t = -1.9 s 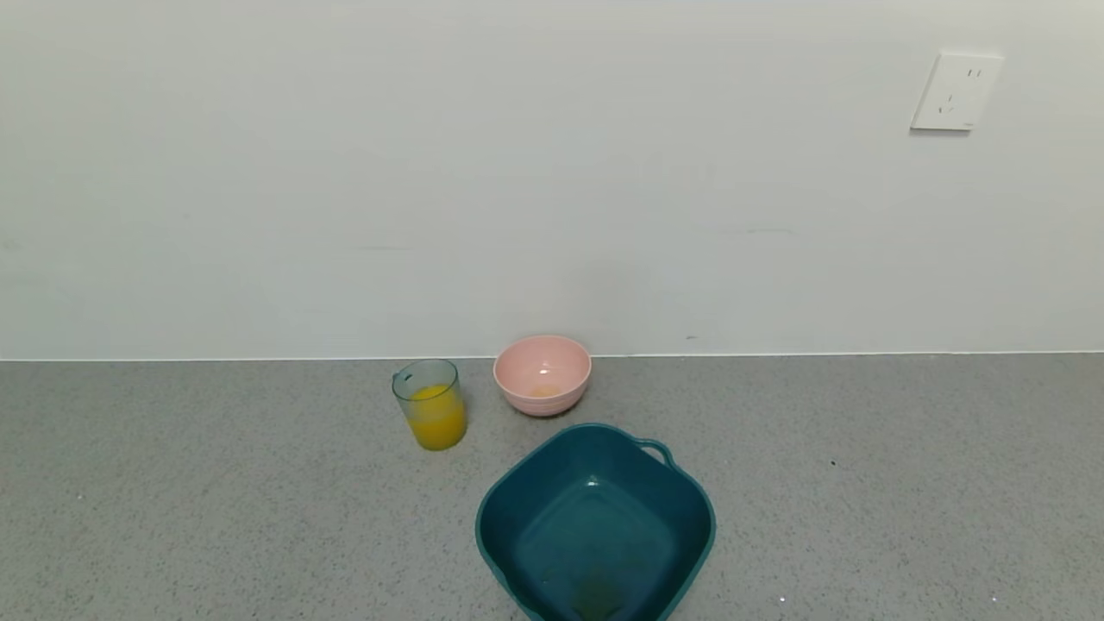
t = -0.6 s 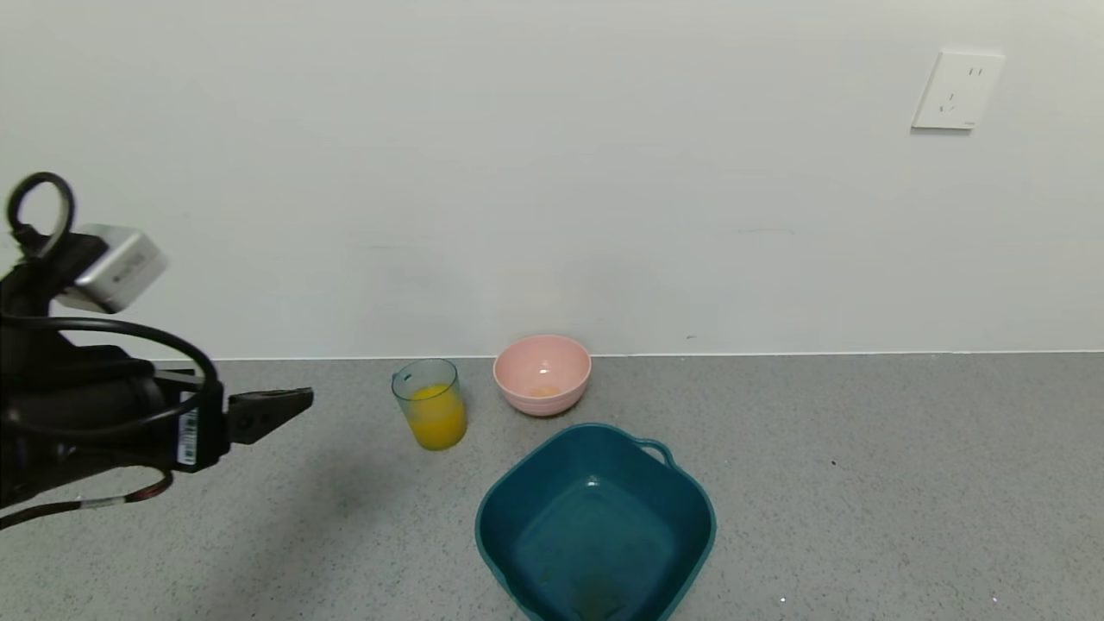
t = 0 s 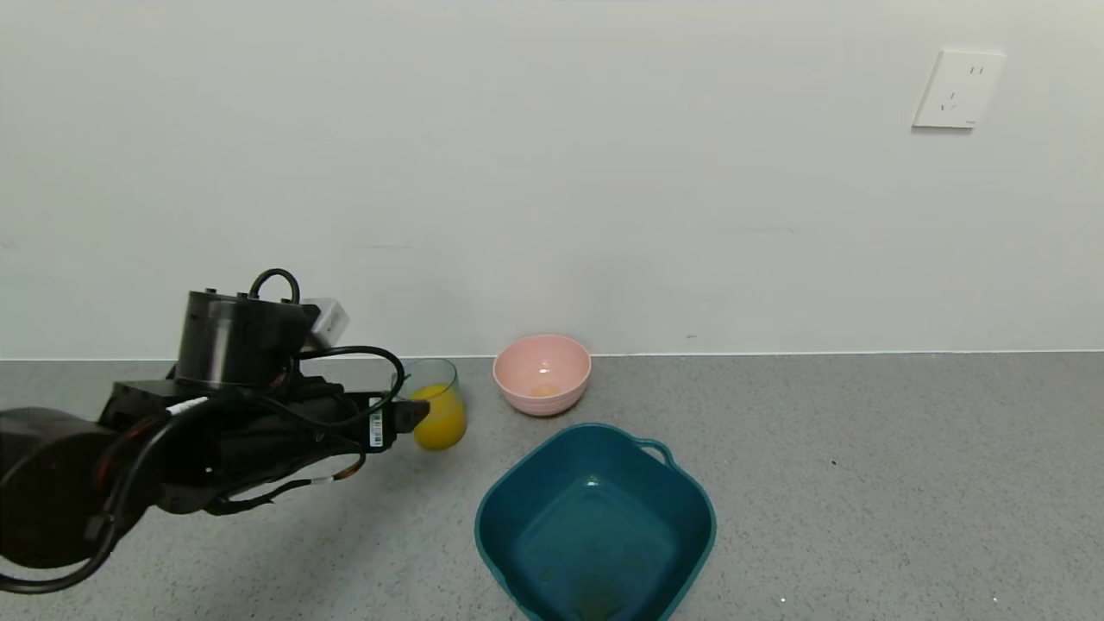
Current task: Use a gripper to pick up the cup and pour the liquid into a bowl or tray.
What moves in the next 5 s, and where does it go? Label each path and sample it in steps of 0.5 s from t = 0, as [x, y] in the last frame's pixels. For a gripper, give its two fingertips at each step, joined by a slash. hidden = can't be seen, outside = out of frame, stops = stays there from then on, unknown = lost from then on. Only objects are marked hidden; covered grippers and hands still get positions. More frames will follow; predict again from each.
robot's left gripper: [329, 406]/[417, 403] [357, 425]/[439, 421] [380, 421]/[456, 415] [381, 420]/[455, 411] [387, 412]/[459, 403] [390, 408]/[461, 399] [395, 405]/[465, 397] stops

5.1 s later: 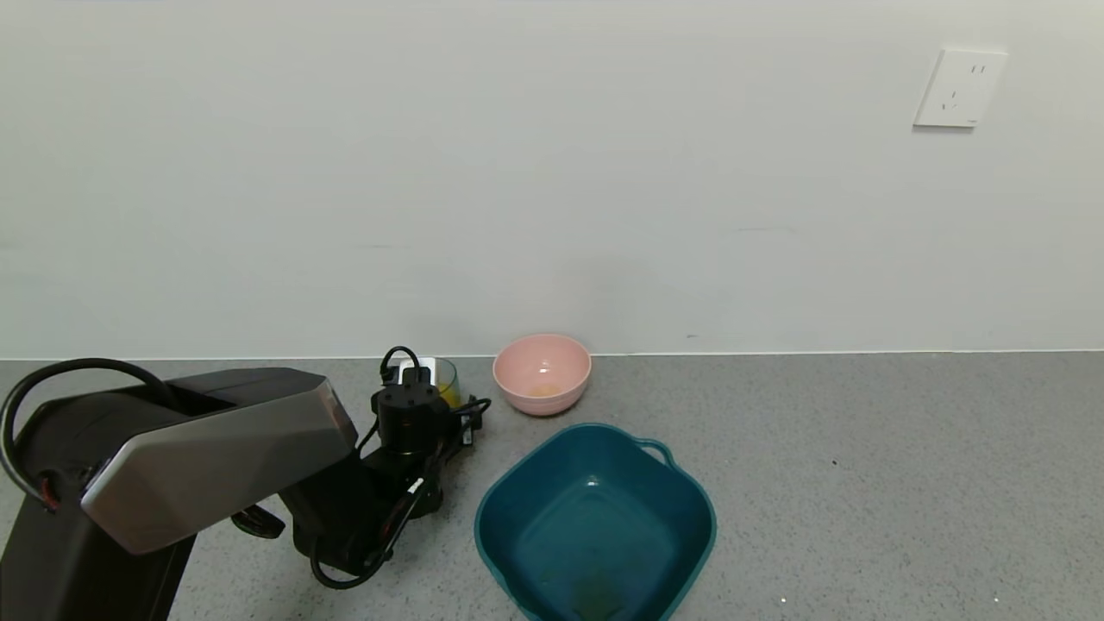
clear teal cup: [431, 405] [433, 404] [432, 397] [432, 390] [430, 367] [437, 341] [459, 330] [489, 336] [503, 347] [520, 369] [531, 383]
robot's left gripper: [398, 404]/[466, 398] [406, 404]/[460, 399] [407, 403]/[459, 399] [405, 400]/[457, 397] [397, 368]/[453, 370] [400, 336]/[458, 349] [425, 325]/[483, 349] [457, 324]/[513, 358] [461, 332]/[514, 373] [481, 348]/[526, 399] [497, 364]/[536, 420]

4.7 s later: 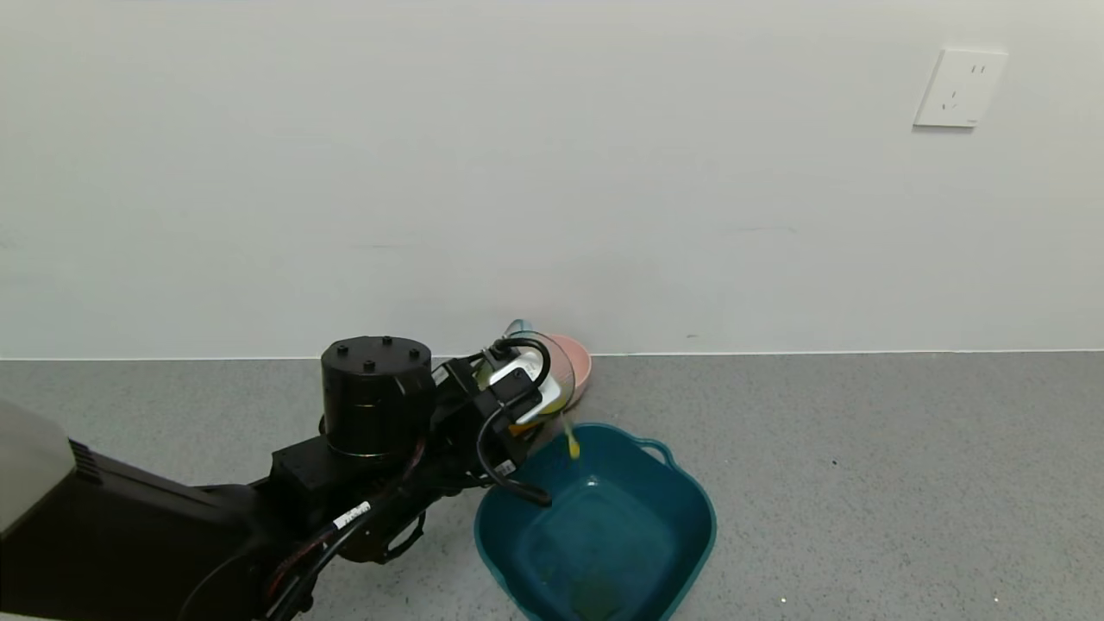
clear teal cup: [528, 378] [534, 387] [541, 400] [549, 413] [555, 420] [556, 422] [556, 424] [552, 422] [549, 412] [546, 402] [544, 397]
robot's left gripper: [490, 358]/[532, 412] [500, 365]/[536, 423] [509, 373]/[538, 434] [521, 379]/[541, 442] [527, 376]/[537, 440] [526, 375]/[533, 439] [530, 375]/[533, 438] [528, 374]/[528, 437] [527, 364]/[524, 426] [531, 356]/[523, 416] [536, 351]/[522, 409]

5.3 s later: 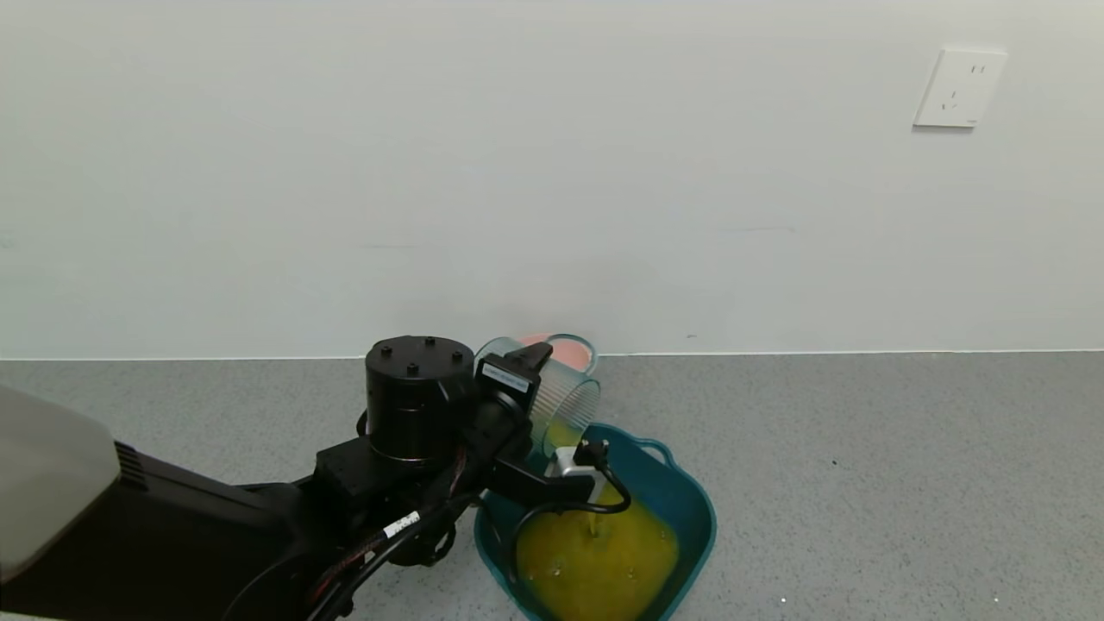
clear teal cup: [543, 395] [548, 399] [545, 401] [542, 400] [541, 383] [533, 374] [521, 373] [483, 355] [422, 327] [383, 316] [380, 325]
robot's left gripper: [538, 349]/[520, 406] [546, 354]/[523, 409] [549, 353]/[520, 406] [549, 355]/[519, 408] [542, 330]/[524, 388] [517, 347]/[525, 414] [489, 347]/[518, 411] [439, 343]/[490, 389] [391, 320]/[454, 345] [347, 310]/[412, 319] [353, 325]/[411, 328]

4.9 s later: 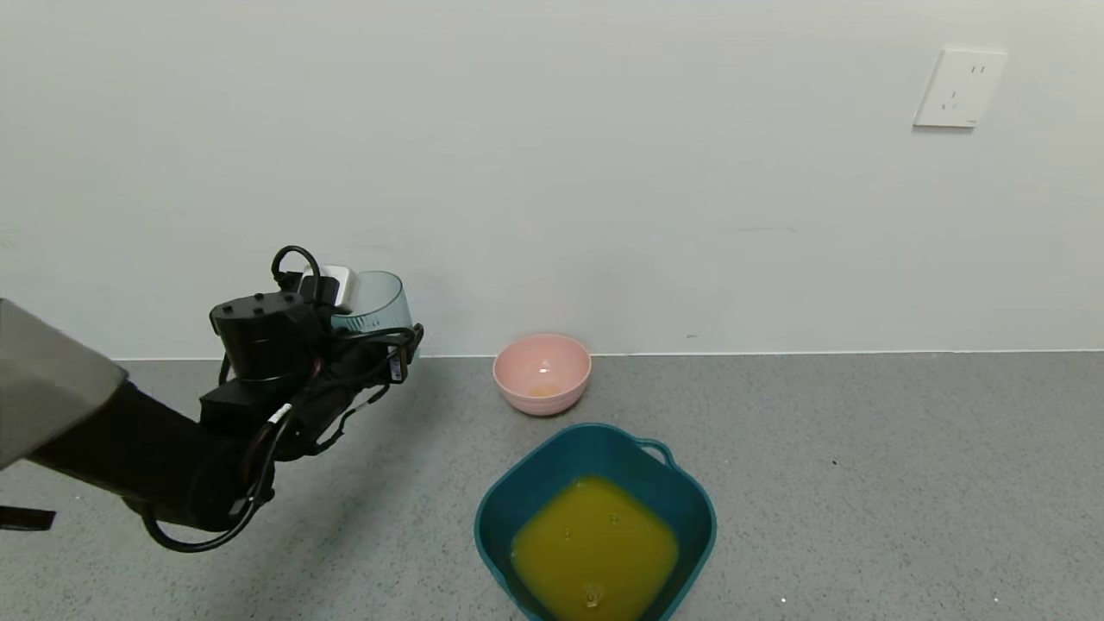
clear teal cup: [378, 321] [394, 348] [404, 366] [409, 379] [411, 387] [412, 394] stops
robot's left gripper: [350, 323]/[409, 326] [370, 350]/[423, 350] [380, 367]/[432, 367] [387, 381]/[437, 380] [390, 387]/[439, 387] [393, 393]/[442, 392] [394, 394]/[443, 393] [394, 396]/[443, 395] [394, 397]/[445, 396] [389, 396]/[449, 395] [377, 385]/[443, 386]

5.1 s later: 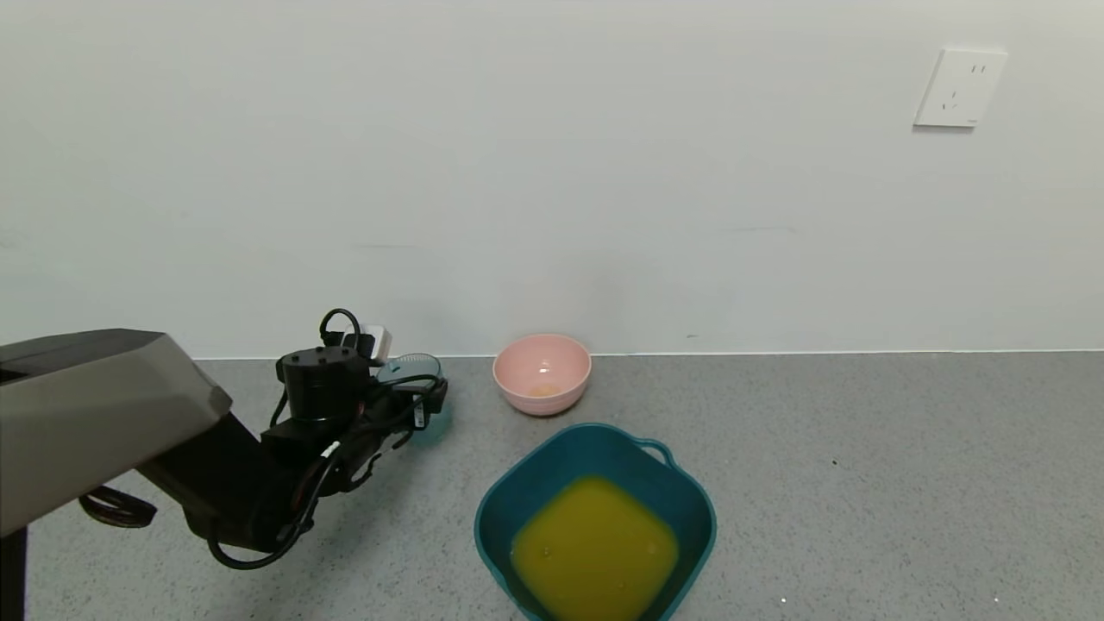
robot's left gripper: [370, 381]/[438, 382] [334, 345]/[416, 349] [223, 338]/[335, 347] outside/[108, 475] outside outside outside outside outside outside outside

